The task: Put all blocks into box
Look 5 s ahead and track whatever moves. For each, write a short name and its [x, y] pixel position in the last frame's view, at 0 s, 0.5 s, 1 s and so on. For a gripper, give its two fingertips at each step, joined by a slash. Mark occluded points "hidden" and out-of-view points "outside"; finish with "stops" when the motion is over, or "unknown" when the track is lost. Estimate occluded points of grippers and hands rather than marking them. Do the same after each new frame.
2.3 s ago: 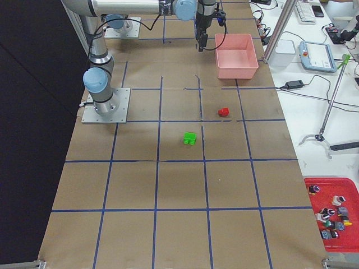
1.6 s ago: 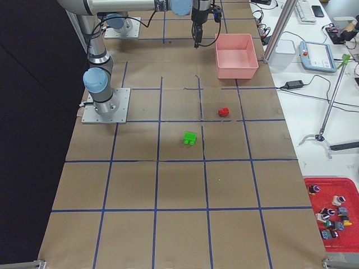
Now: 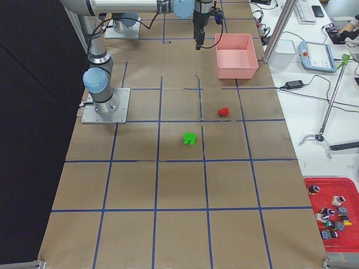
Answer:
robot's left gripper: outside outside outside outside/[191, 5] [188, 6]/[190, 11] [187, 8]/[188, 14] [186, 9]/[187, 14] [187, 9]/[188, 12] outside outside outside/[223, 1]
robot's right gripper: [196, 38]/[198, 49] [198, 55]/[201, 65] [199, 83]/[202, 96] [196, 104]/[196, 117] [195, 118]/[195, 132] [193, 128]/[192, 141] [190, 130]/[188, 144] [189, 133]/[187, 147] [190, 134]/[188, 148] [190, 137]/[189, 146] [193, 137]/[192, 146]

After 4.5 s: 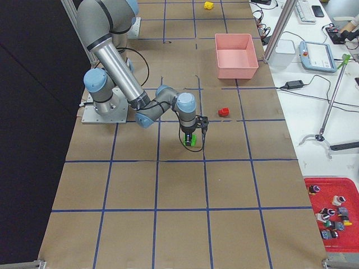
green block: [190, 140] [196, 137] [202, 135] [218, 113] [229, 86] [235, 57] [239, 45] [239, 54] [239, 63] stops
blue block: hidden hidden [225, 22] [228, 41] [229, 51] stops
robot's left gripper: outside outside/[224, 2] [228, 21]/[230, 26] [233, 36]/[236, 41] [234, 30]/[238, 36] [228, 1]/[232, 7] outside outside outside outside outside/[209, 2]
robot's right gripper: [190, 137]/[189, 146] [193, 137]/[192, 146] [202, 133]/[202, 142] [218, 114]/[220, 123] [231, 79]/[237, 86] [233, 50]/[239, 56] [242, 35]/[250, 39] [243, 36]/[250, 40] [240, 36]/[251, 42] [240, 42]/[251, 49] [232, 58]/[238, 68]

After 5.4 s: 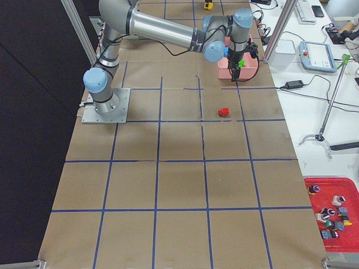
red block: [223, 112] [223, 112] [223, 112] [223, 112] [223, 112] [223, 112] [225, 110] [228, 105] [236, 81] [245, 48] [246, 43]
yellow block: [208, 6] [209, 4] [213, 4] [220, 5] [227, 5] [233, 18] [237, 35] [241, 44] [241, 48] stops
robot's left gripper: [211, 3]/[207, 7] [209, 5]/[207, 8] outside/[209, 2] outside outside [231, 16]/[234, 20] [235, 37]/[239, 41] [235, 33]/[240, 39] [225, 10]/[229, 17] outside/[207, 1] outside
robot's right gripper: [230, 73]/[233, 85] [230, 90]/[231, 103] [227, 100]/[227, 112] [222, 106]/[222, 117] [222, 108]/[222, 118] [222, 111]/[222, 117] [223, 110]/[223, 115] [227, 105]/[228, 109] [233, 77]/[235, 81] [243, 49]/[247, 52] [246, 43]/[250, 45]

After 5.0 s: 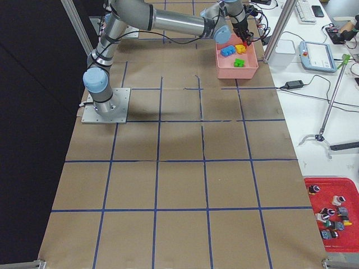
red block: [246, 43] [244, 56] [243, 67] stops
robot's right gripper: [246, 43]/[250, 45] [246, 41]/[252, 44] [244, 36]/[255, 41] [229, 35]/[238, 42] [210, 32]/[214, 41] [194, 37]/[196, 46] [192, 36]/[194, 45] [193, 35]/[195, 44] [194, 35]/[195, 44] stops

